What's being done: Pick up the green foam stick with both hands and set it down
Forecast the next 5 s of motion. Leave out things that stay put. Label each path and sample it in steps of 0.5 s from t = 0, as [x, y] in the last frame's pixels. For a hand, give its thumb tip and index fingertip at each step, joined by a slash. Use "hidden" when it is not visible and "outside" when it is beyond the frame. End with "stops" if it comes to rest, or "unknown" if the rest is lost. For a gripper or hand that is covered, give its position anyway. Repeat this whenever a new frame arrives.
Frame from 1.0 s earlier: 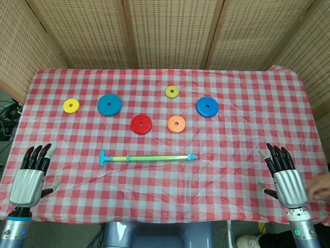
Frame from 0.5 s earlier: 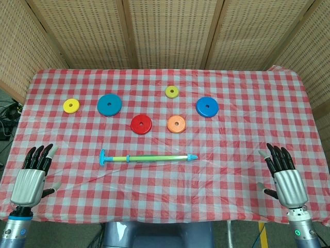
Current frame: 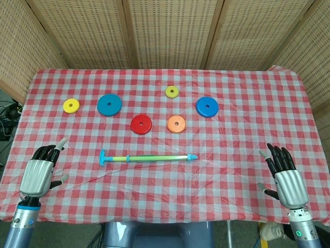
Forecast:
green and blue plunger stick: [148, 158] [148, 158] [148, 158] [148, 158] [148, 159] [148, 163] [146, 162] [146, 151] [146, 146] [148, 141] [152, 139]
left robot hand: [68, 176]/[65, 139] [90, 161]/[91, 144] [110, 159]/[112, 148] [114, 160]/[117, 151] [114, 162]/[117, 154] [114, 162]/[116, 155] [112, 159]/[114, 152] [110, 151]/[111, 145] [109, 147]/[111, 140] [111, 142]/[112, 136] [114, 140]/[115, 132]
right robot hand: [258, 183]/[260, 151] [258, 184]/[259, 151] [258, 184]/[261, 150] [258, 184]/[261, 151] [258, 184]/[261, 151] [258, 184]/[261, 151] [257, 184]/[260, 152] [254, 184]/[254, 153] [238, 179]/[237, 151] [213, 166]/[209, 141] [200, 160]/[196, 137]

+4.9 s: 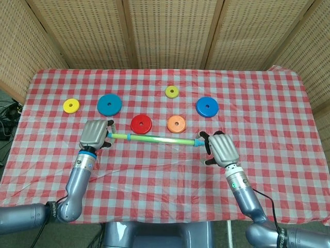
green and blue plunger stick: [152, 139] [155, 140] [156, 141] [156, 142] [156, 142] [158, 142] [162, 139] [164, 137] [166, 137] [164, 144] [166, 144]
left robot hand: [113, 139]/[114, 132] [117, 140]/[118, 133] [118, 141]/[119, 133] [117, 141]/[118, 134] [116, 141]/[117, 134] [113, 141]/[114, 134] [106, 140]/[107, 133] [99, 139]/[100, 133] [95, 138]/[96, 132] [97, 141]/[98, 131] [95, 152]/[98, 119]
right robot hand: [201, 160]/[196, 137] [198, 159]/[194, 137] [198, 156]/[195, 140] [199, 154]/[197, 142] [200, 152]/[200, 144] [207, 150]/[208, 142] [223, 146]/[224, 137] [235, 143]/[236, 134] [240, 142]/[242, 133] [237, 150]/[240, 128] [238, 154]/[242, 119]

